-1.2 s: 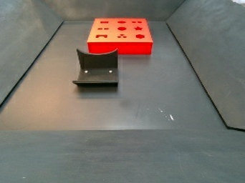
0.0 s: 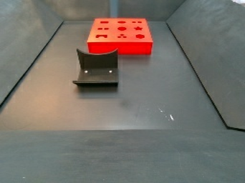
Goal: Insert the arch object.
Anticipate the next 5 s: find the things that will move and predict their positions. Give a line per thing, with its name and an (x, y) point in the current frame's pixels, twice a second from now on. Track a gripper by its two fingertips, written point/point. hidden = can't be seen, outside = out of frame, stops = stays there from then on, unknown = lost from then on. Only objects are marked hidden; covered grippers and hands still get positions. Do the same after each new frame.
blue arch peg: (114, 5) (102, 9) (93, 9) (92, 10) (94, 12) (96, 14) (98, 15) (100, 17) (101, 19) (101, 20) (101, 21)
robot gripper: outside (103, 4)/(93, 2) (96, 7)/(90, 5) (94, 8)/(91, 6) (95, 10)/(93, 7) (96, 12)/(95, 9) (97, 14)/(97, 11) (99, 16)/(99, 13) (101, 17)/(101, 14) (100, 19)/(100, 16) (100, 20)/(100, 17)

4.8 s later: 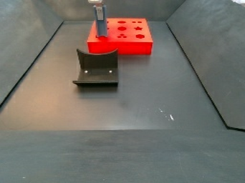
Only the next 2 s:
blue arch peg: (101, 21) (101, 21) (101, 25) (102, 30) (102, 34)
robot gripper: (100, 20)/(100, 17) (100, 20)/(100, 17) (101, 24)/(101, 21) (101, 31)/(101, 27) (101, 35)/(102, 31)

